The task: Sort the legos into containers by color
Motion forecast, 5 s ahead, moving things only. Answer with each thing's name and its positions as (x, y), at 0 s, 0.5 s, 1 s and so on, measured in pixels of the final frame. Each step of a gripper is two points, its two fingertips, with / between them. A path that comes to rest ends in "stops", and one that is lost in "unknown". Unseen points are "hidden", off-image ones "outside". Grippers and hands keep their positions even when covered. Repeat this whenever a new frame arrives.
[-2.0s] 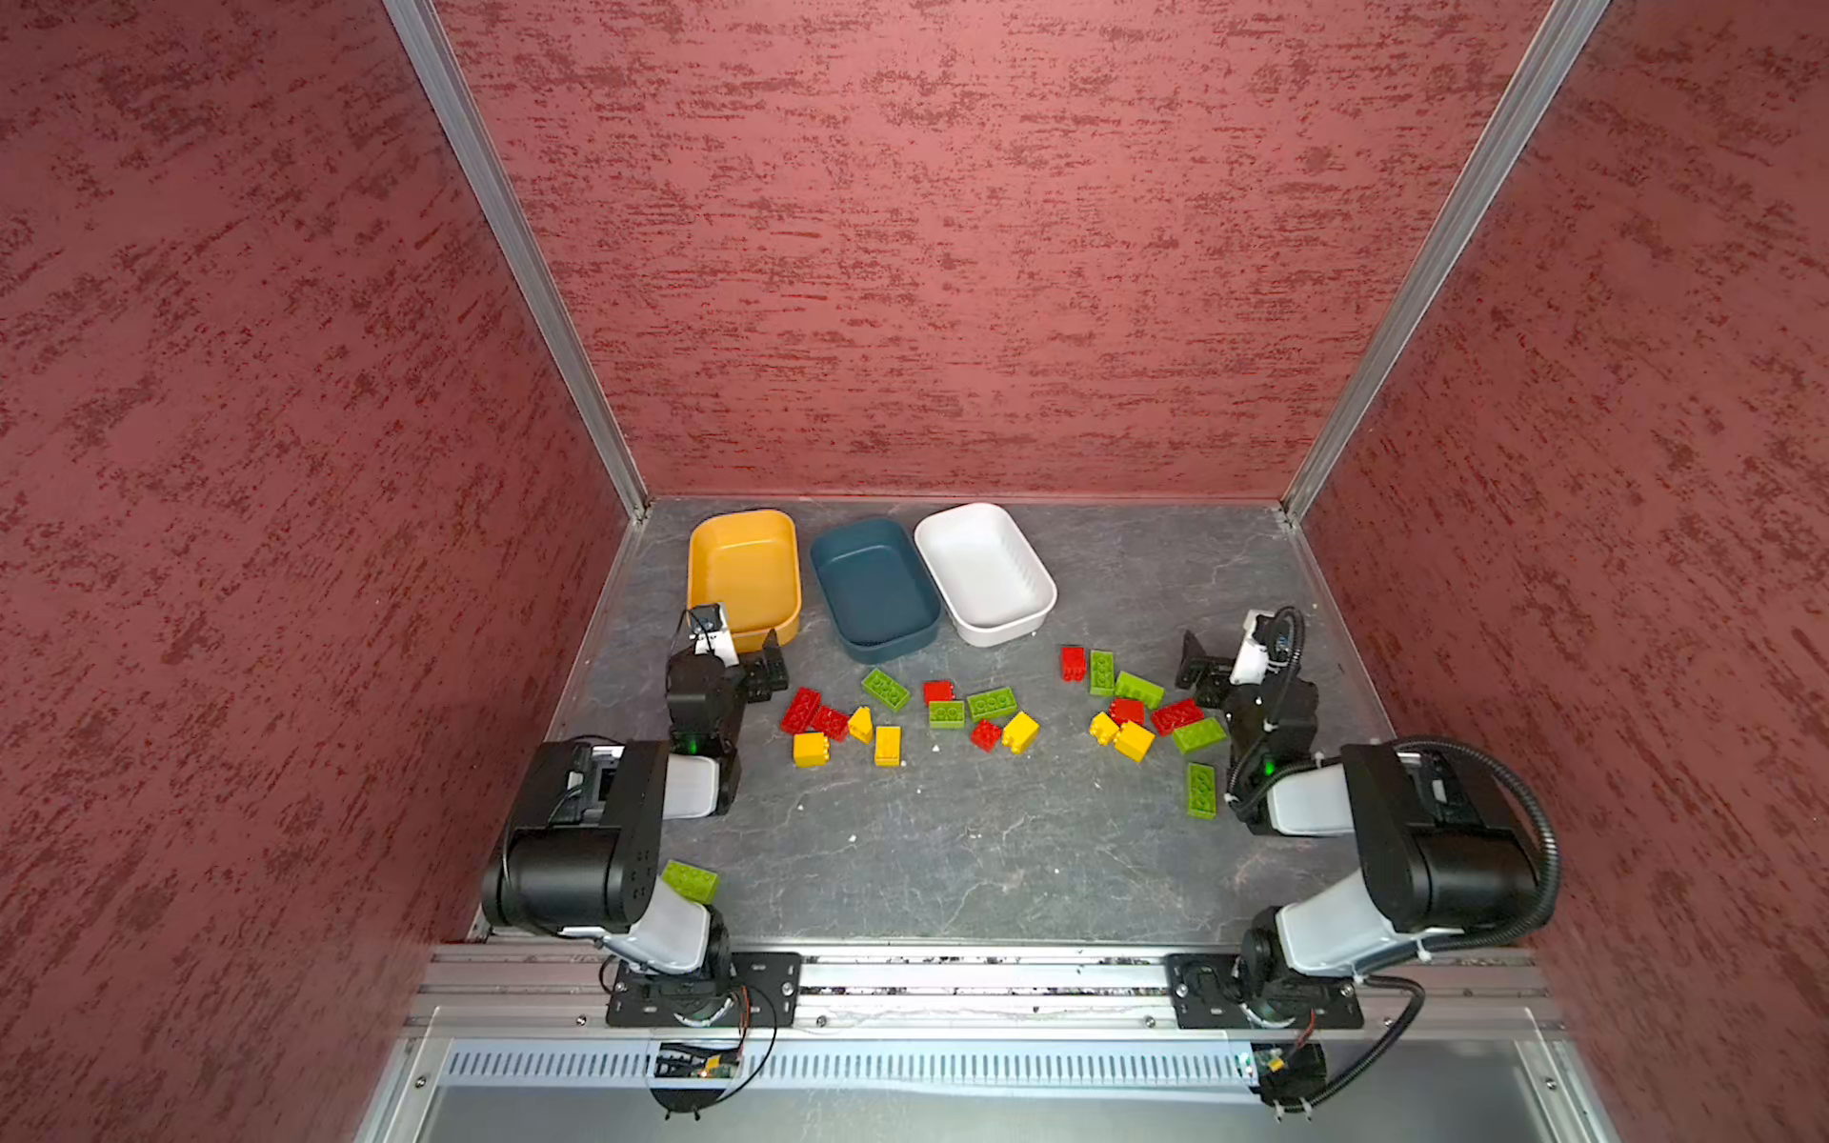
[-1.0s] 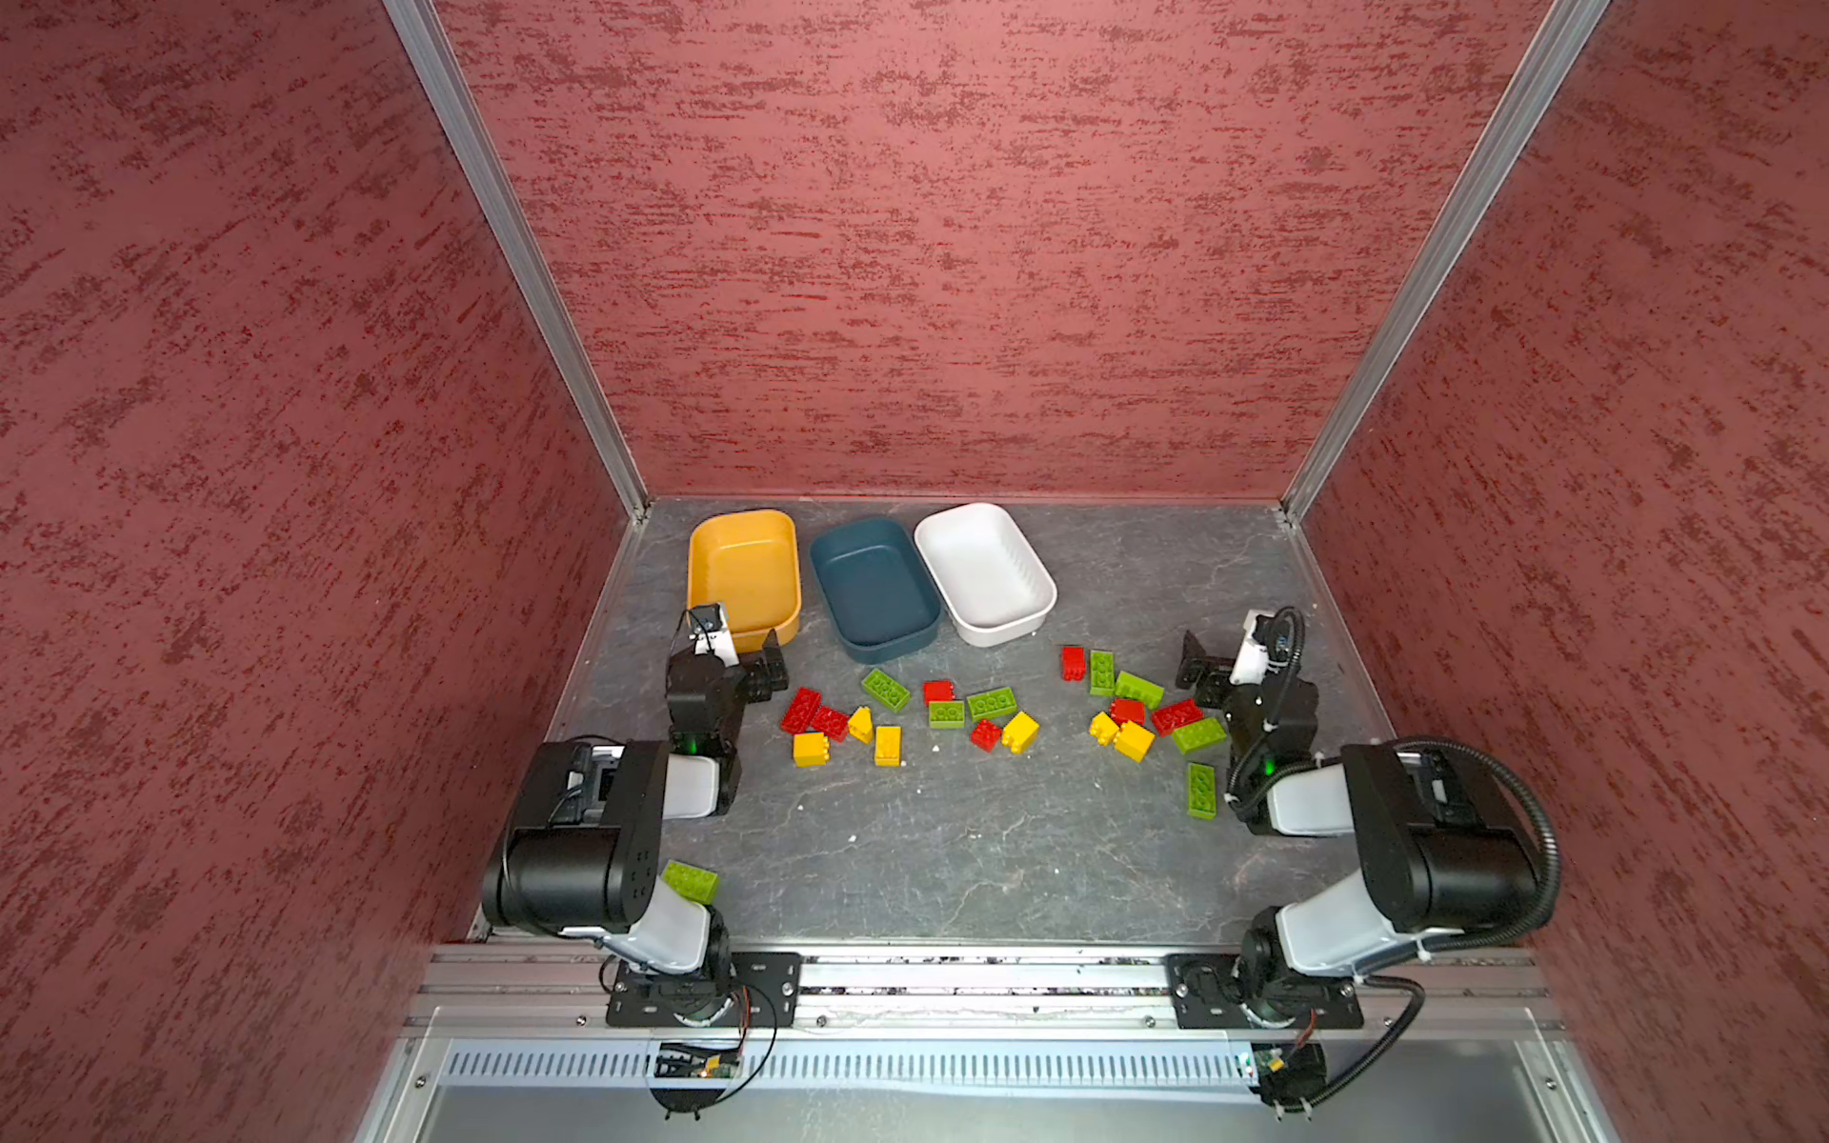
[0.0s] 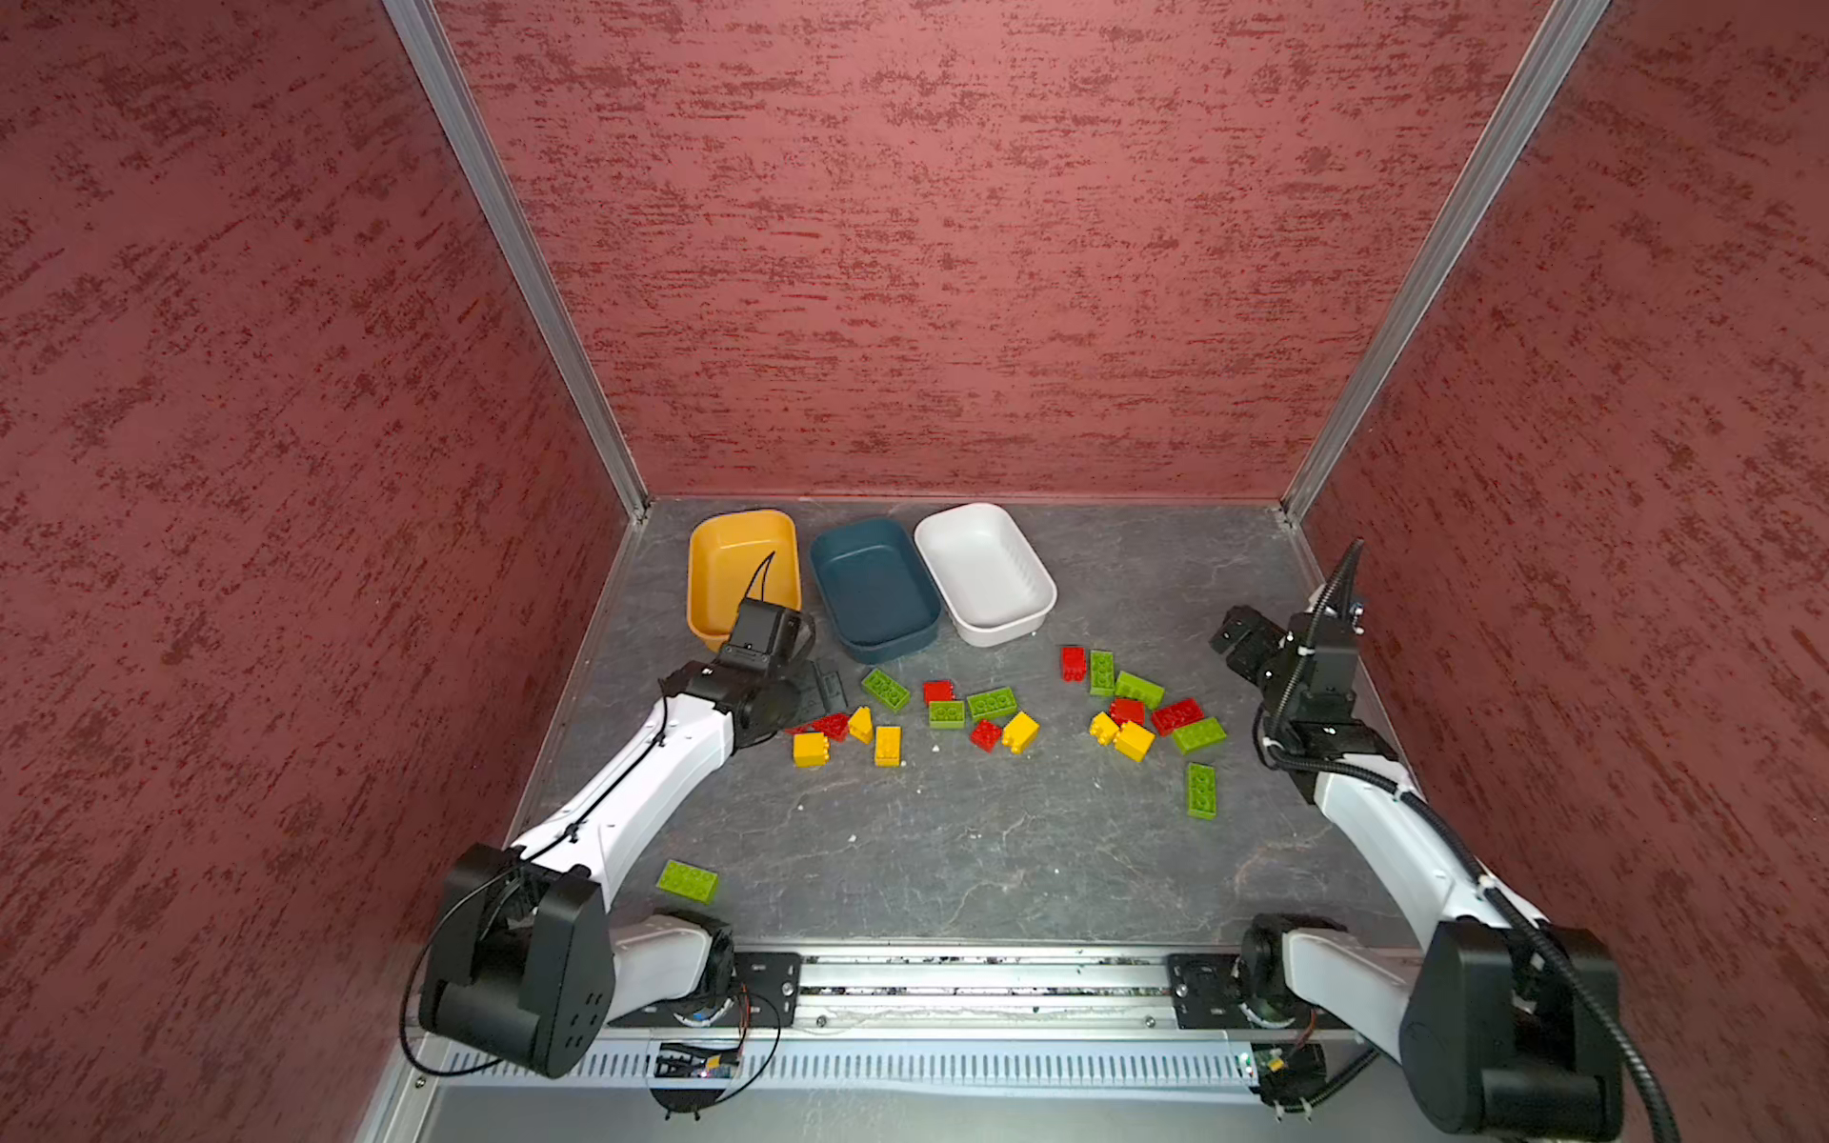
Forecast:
yellow lego brick: (809, 749) hidden hidden hidden (926, 571) (981, 589) (1007, 597) stops
robot's left gripper: (769, 710)/(837, 691) (786, 760)/(850, 752) (798, 761)/(842, 759) (793, 747)/(823, 746) (878, 601)/(906, 598) (985, 577)/(1012, 573) (917, 577)/(981, 576) (787, 652)/(858, 640) (687, 765)/(757, 722) (671, 889)/(718, 817) (719, 881)/(759, 811)
robot's right gripper: (1234, 610)/(1293, 649) (1231, 624)/(1289, 663) (1254, 611)/(1317, 651) (1235, 612)/(1299, 644) (1184, 599)/(1241, 621) (1154, 591)/(1208, 610) (1131, 594)/(1186, 611) (1082, 591)/(1136, 600) (1058, 584)/(1113, 584) (1019, 605)/(1072, 597) (1020, 605)/(1075, 593)

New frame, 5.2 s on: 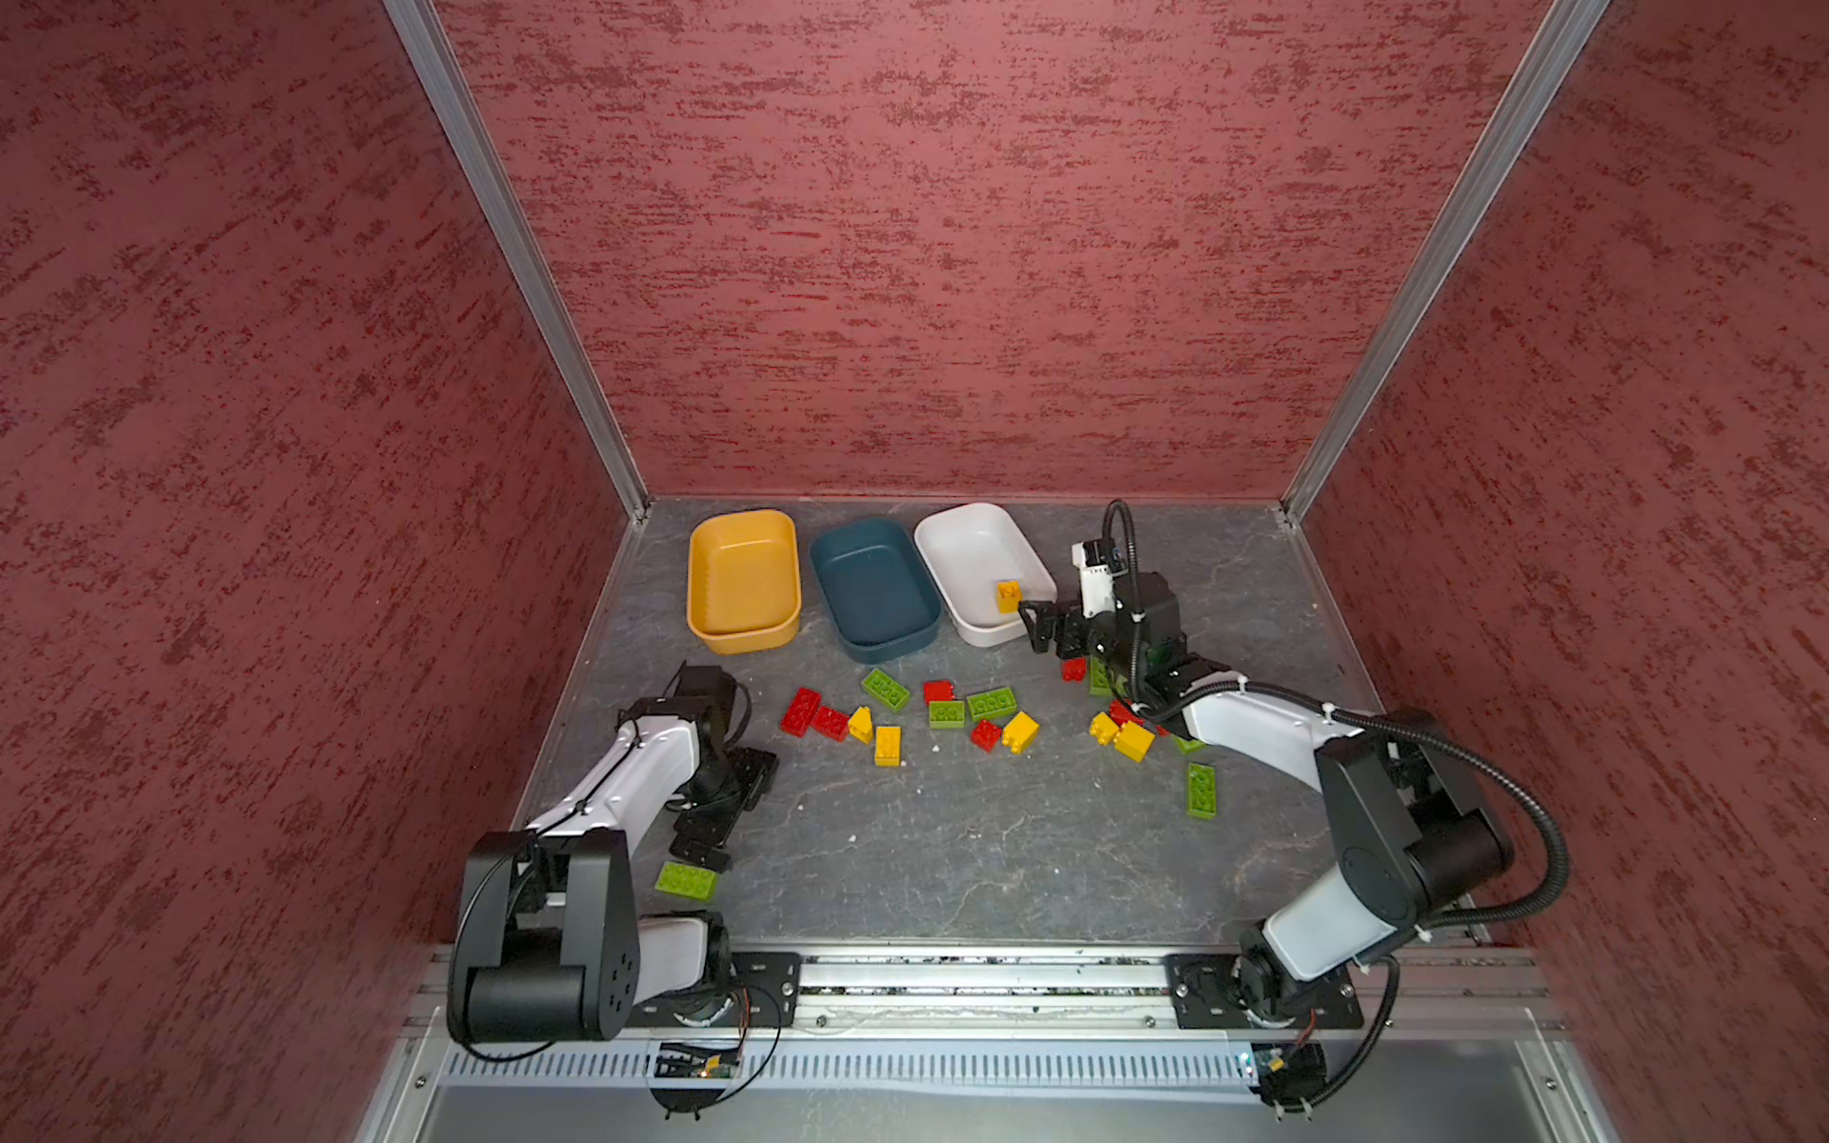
green lego brick: (686, 880) (686, 880) (688, 876) (703, 849) hidden hidden hidden (885, 599) stops
robot's left gripper: (728, 864)/(768, 796) (707, 858)/(749, 789) (694, 890)/(733, 832) (711, 870)/(727, 844) (733, 791)/(750, 773) (823, 635)/(843, 626) (869, 586)/(889, 583) (865, 587)/(928, 587) (834, 583)/(903, 578) (802, 610)/(872, 596) (810, 621)/(879, 609)
robot's right gripper: (1021, 605)/(1076, 594) (1023, 607)/(1078, 596) (1024, 613)/(1080, 603) (1027, 612)/(1084, 602) (1037, 617)/(1094, 606) (1069, 622)/(1130, 624) (1087, 638)/(1151, 646) (1081, 655)/(1145, 660) (1022, 729)/(1076, 715) (1002, 743)/(1036, 720) (1011, 740)/(1032, 725)

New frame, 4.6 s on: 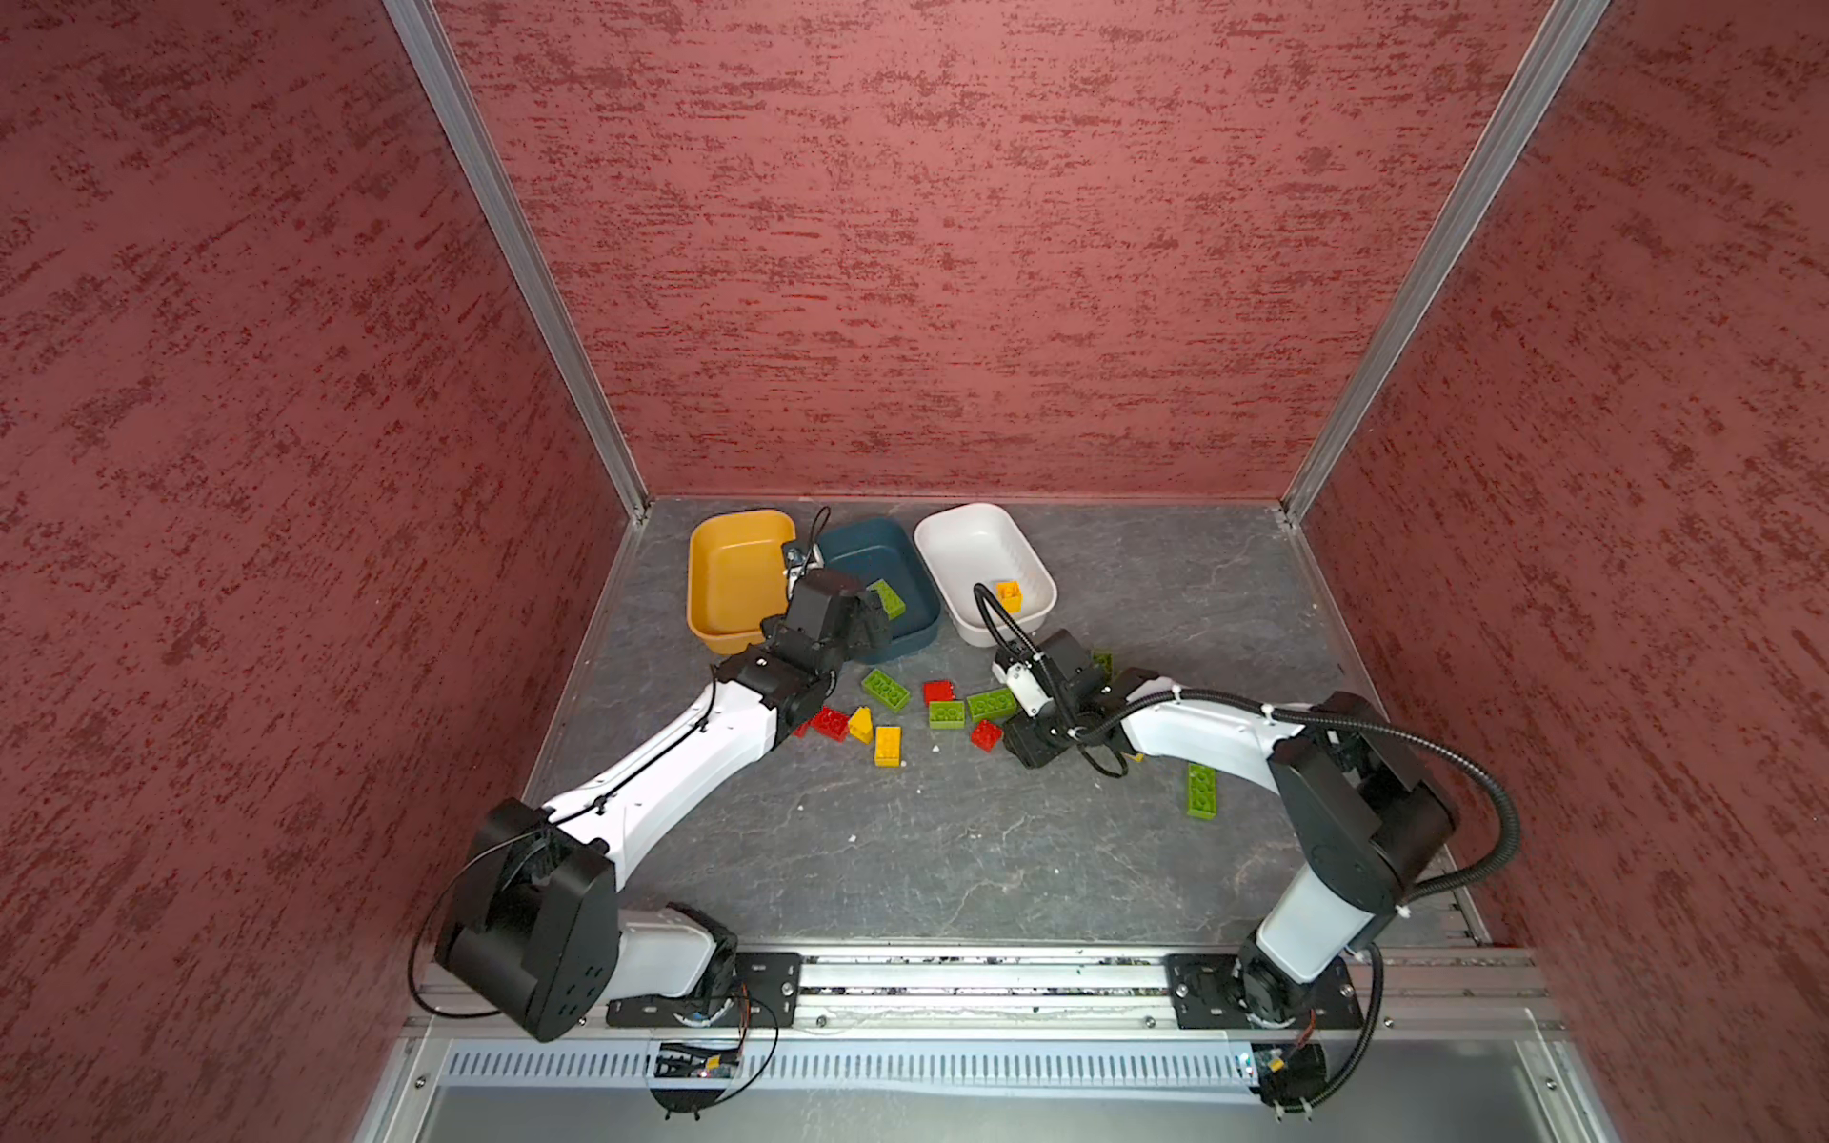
yellow lego brick: hidden hidden (1040, 629) (1024, 594) (996, 585) (972, 609) stops
robot's left gripper: (801, 616)/(871, 603) (810, 620)/(879, 608) (814, 627)/(882, 616) (761, 691)/(831, 672) (745, 747)/(811, 717) (755, 719)/(815, 692) (776, 710)/(822, 701) (782, 716)/(805, 711) (770, 685)/(792, 681) (746, 599)/(768, 593) (745, 573)/(763, 567)
robot's right gripper: (1007, 744)/(1033, 725) (1012, 735)/(1033, 720) (1030, 654)/(1053, 646) (1010, 573)/(1032, 568) (995, 570)/(1017, 564) (981, 580)/(1032, 568) (1002, 578)/(1058, 569) (1002, 573)/(1058, 567) (1002, 570)/(1058, 564) (1019, 566)/(1076, 567) (1042, 558)/(1103, 560)

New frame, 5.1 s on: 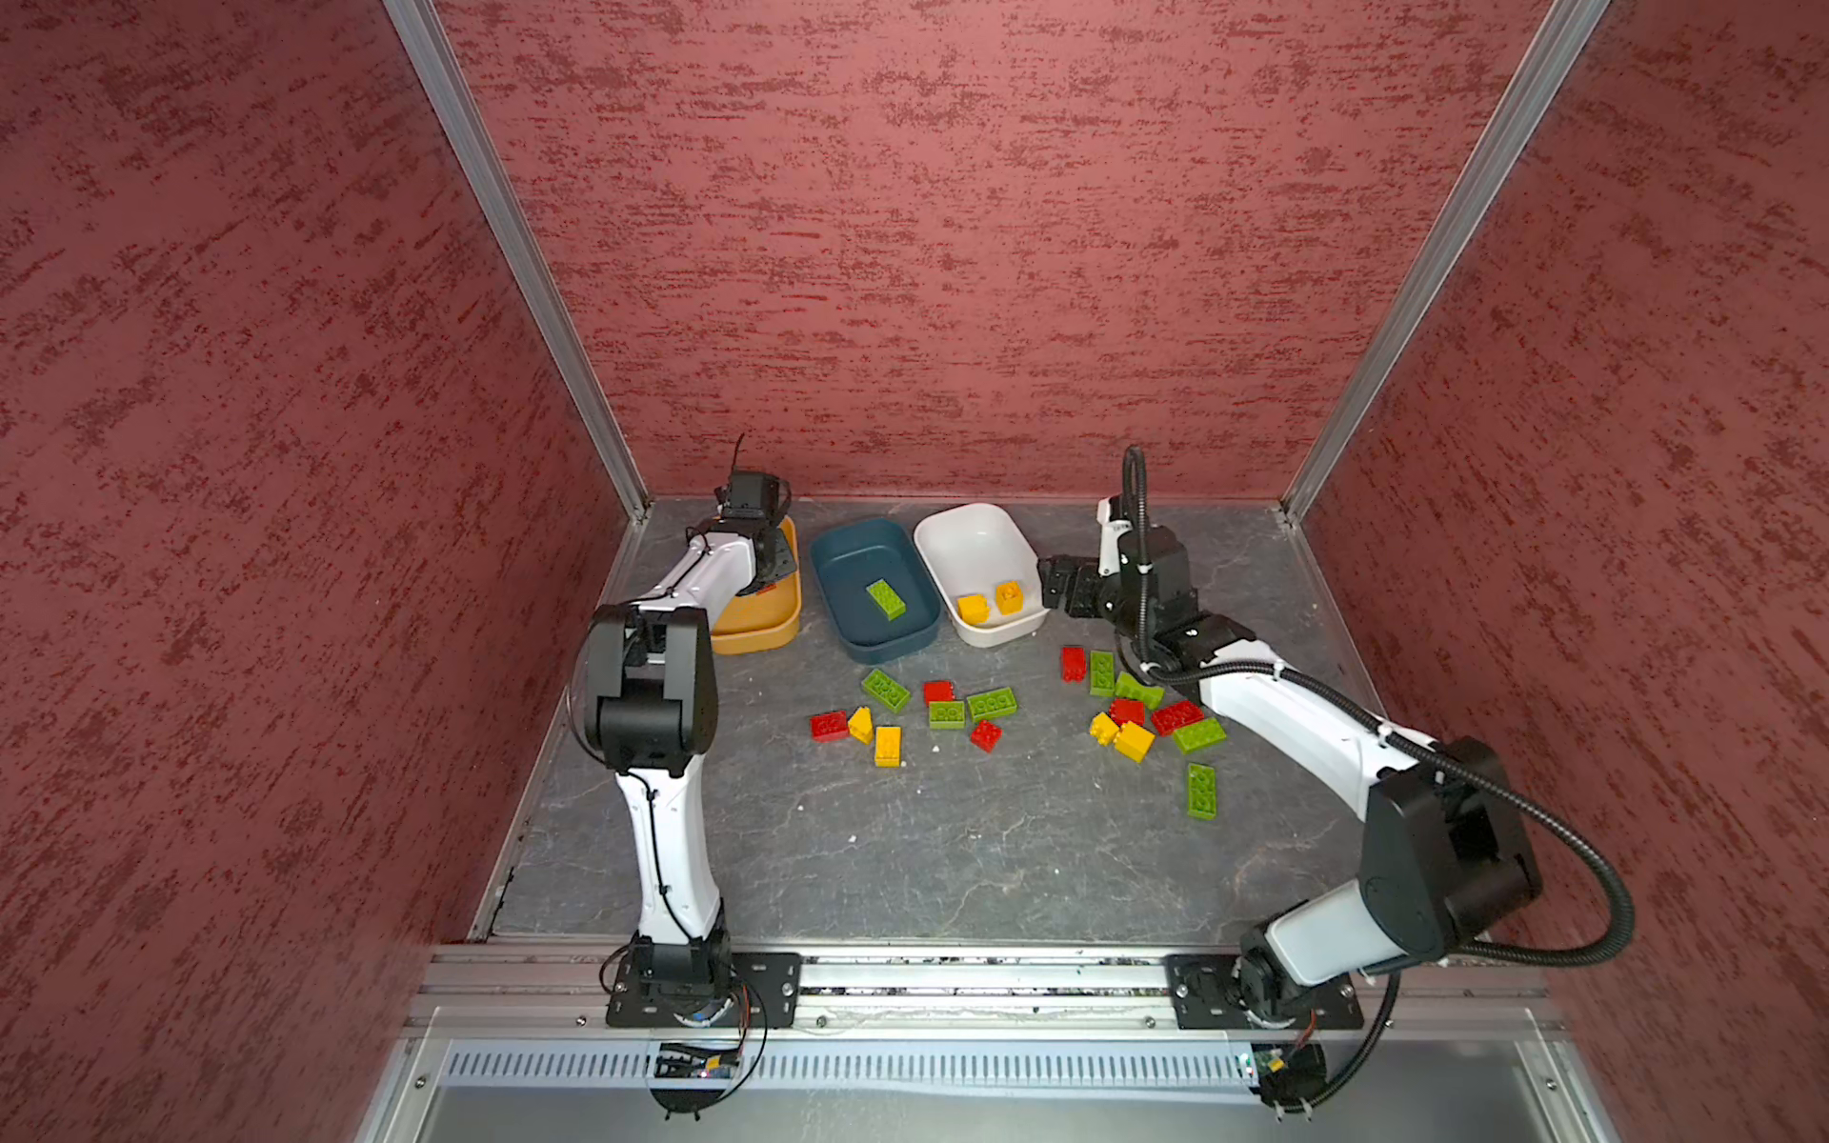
red lego brick: (1072, 663) (1072, 663) hidden (1072, 663) hidden hidden (1017, 620) (969, 641) (949, 640) (937, 632) (852, 594)
robot's left gripper: (747, 571)/(768, 564) (745, 576)/(801, 559) (776, 575)/(836, 556) (776, 591)/(839, 572) (775, 592)/(838, 573) (795, 584)/(859, 568) (886, 591)/(945, 593) (943, 620)/(988, 625) (948, 639)/(969, 644) (940, 632)/(954, 634) (826, 584)/(845, 581)
robot's right gripper: (1043, 561)/(1105, 563) (1066, 582)/(1127, 591) (1060, 636)/(1109, 640) (1051, 646)/(1086, 645) (1053, 660)/(1080, 658) (1056, 666)/(1076, 664) (1022, 632)/(1039, 622) (961, 648)/(972, 631) (948, 650)/(959, 632) (943, 644)/(955, 623) (949, 657)/(993, 609)

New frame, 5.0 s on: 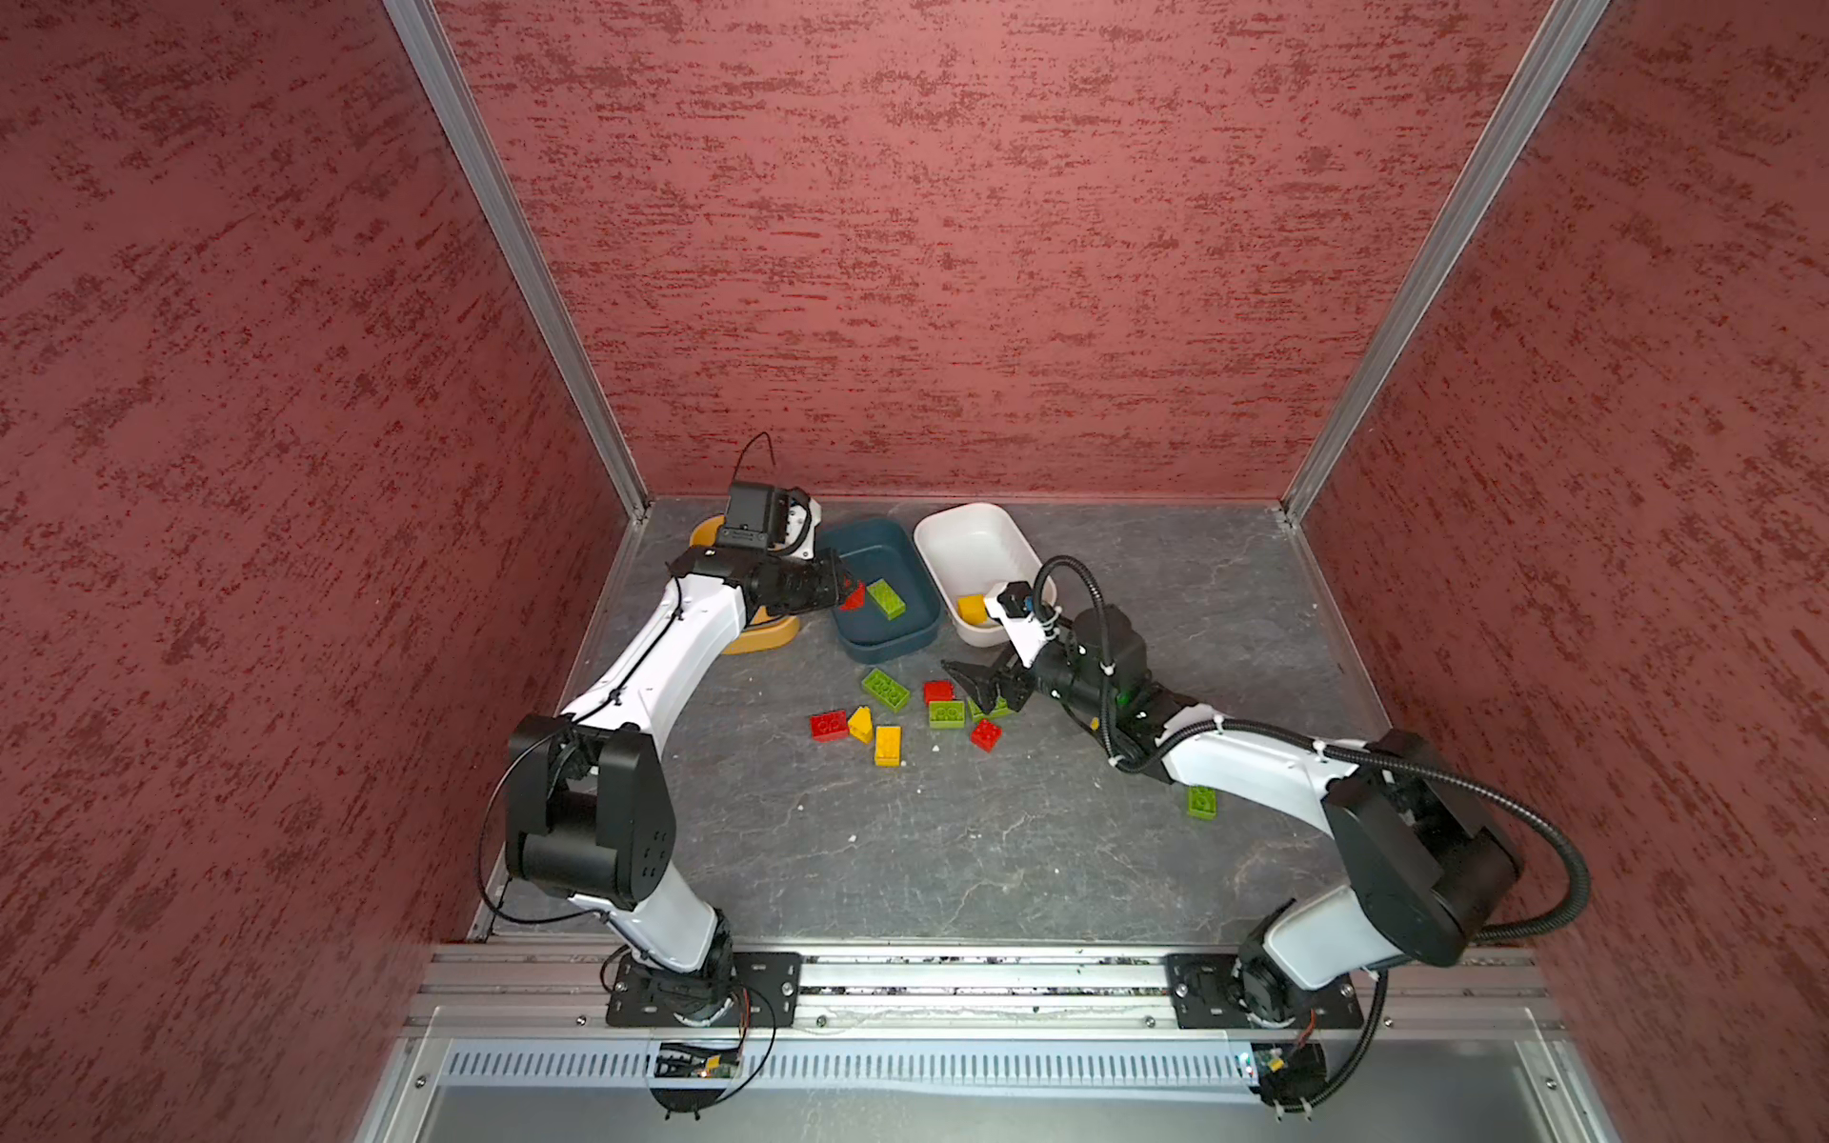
green lego brick: (992, 703) (992, 703) (992, 703) (992, 703) (992, 703) hidden hidden hidden (946, 654) hidden (883, 632)
robot's left gripper: (835, 587)/(854, 584) (749, 563)/(769, 559) (730, 561)/(759, 557) (729, 560)/(790, 552) (755, 585)/(821, 574) (749, 592)/(815, 578) (747, 600)/(813, 587) stops
robot's right gripper: (946, 659)/(988, 610) (1017, 601)/(1083, 586) (1037, 595)/(1107, 589) (1031, 609)/(1098, 602) (986, 671)/(1039, 661) (972, 710)/(1023, 695) (964, 707)/(1009, 692) (964, 702)/(1000, 687) (906, 639)/(938, 619) (867, 612)/(904, 595) (874, 631)/(921, 605)

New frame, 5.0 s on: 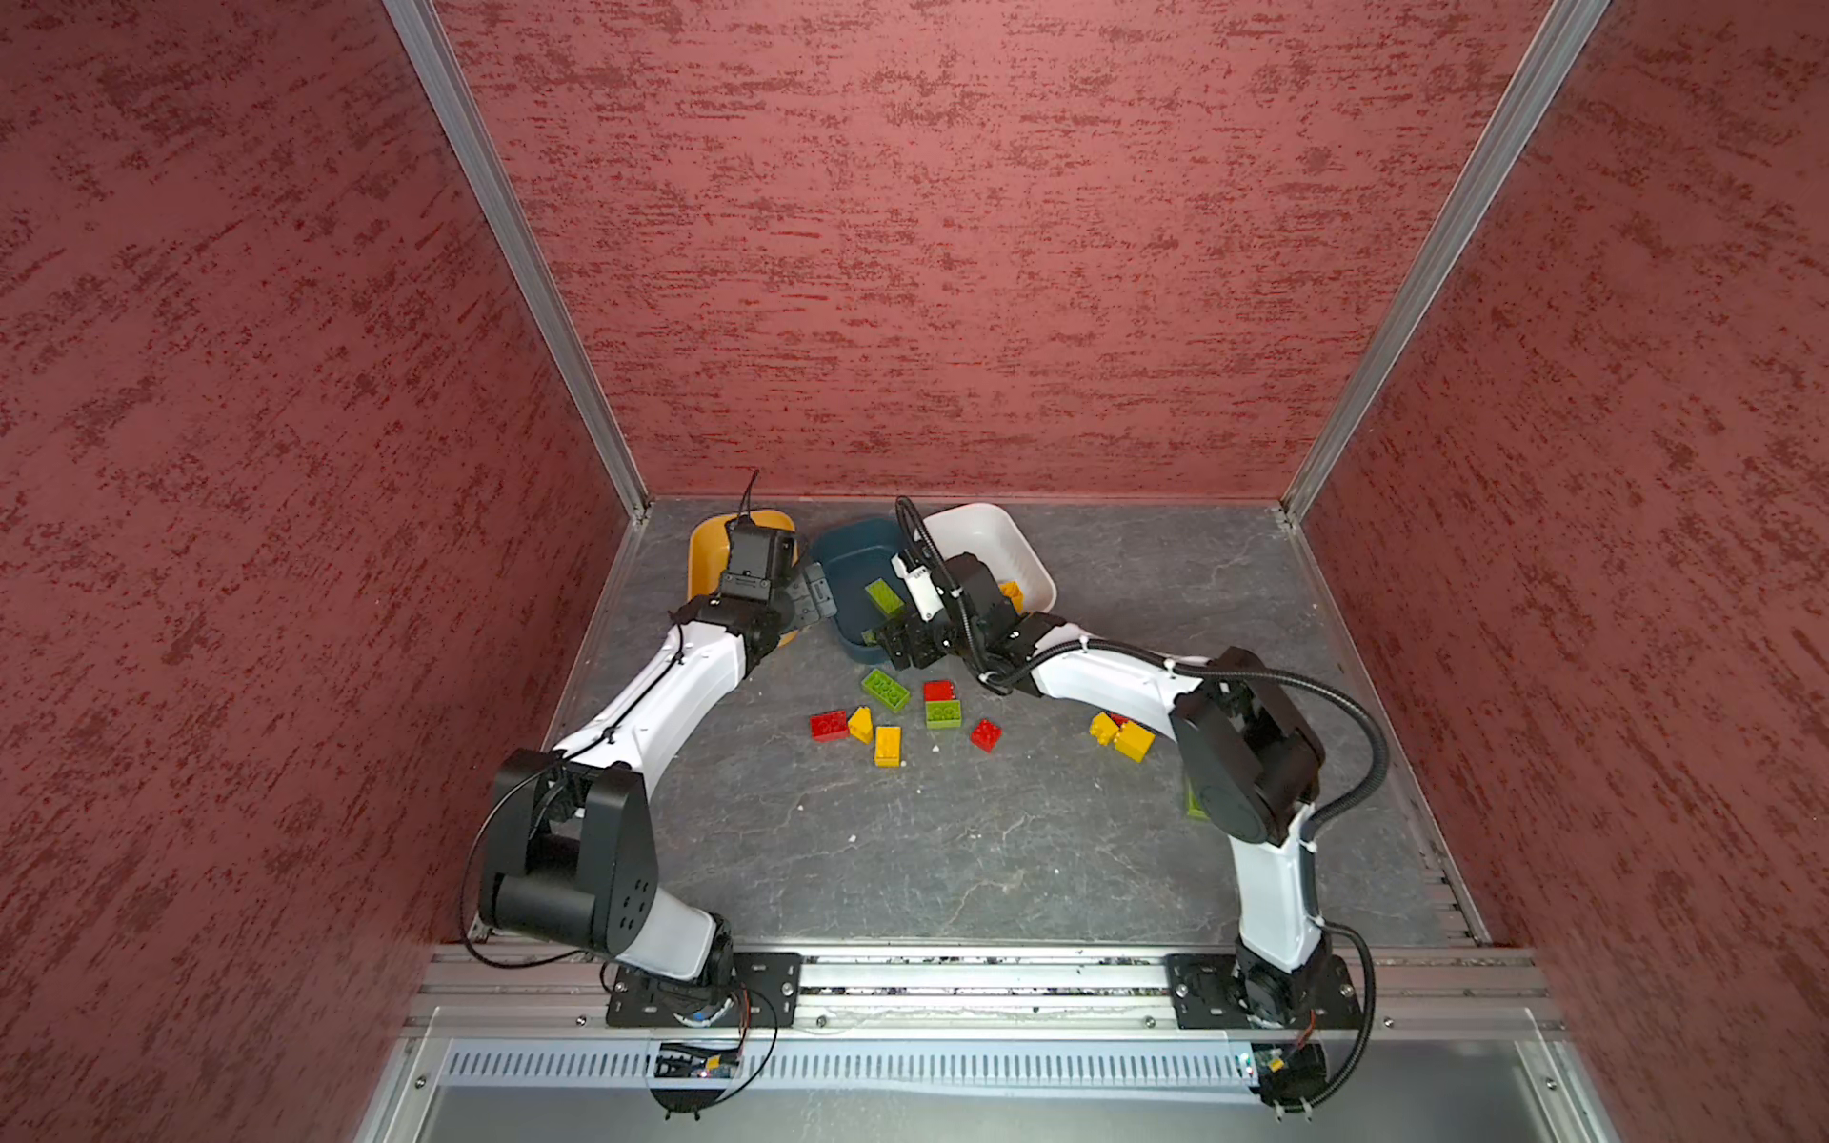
yellow lego brick: (889, 746) (889, 746) (885, 745) (881, 743) (901, 732) (979, 619) hidden hidden (977, 560) stops
red lego brick: (829, 726) (829, 726) (829, 726) (829, 726) (829, 726) (829, 726) (829, 726) (829, 726) (834, 751) (840, 765) (840, 766)
robot's left gripper: (752, 610)/(818, 589) (759, 606)/(824, 586) (751, 607)/(816, 585) (747, 611)/(812, 588) (746, 613)/(811, 590) (732, 656)/(800, 634) (757, 723)/(826, 705) (817, 698)/(876, 677) (834, 728)/(890, 704) (839, 767)/(904, 761) (828, 737)/(891, 743)
robot's right gripper: (877, 633)/(923, 607) (885, 749)/(907, 701) (876, 773)/(887, 720) (878, 773)/(885, 735) (893, 759)/(901, 729) (964, 620)/(987, 601) (987, 570)/(1013, 561) (966, 563)/(1009, 547) (993, 577)/(1050, 558) stops

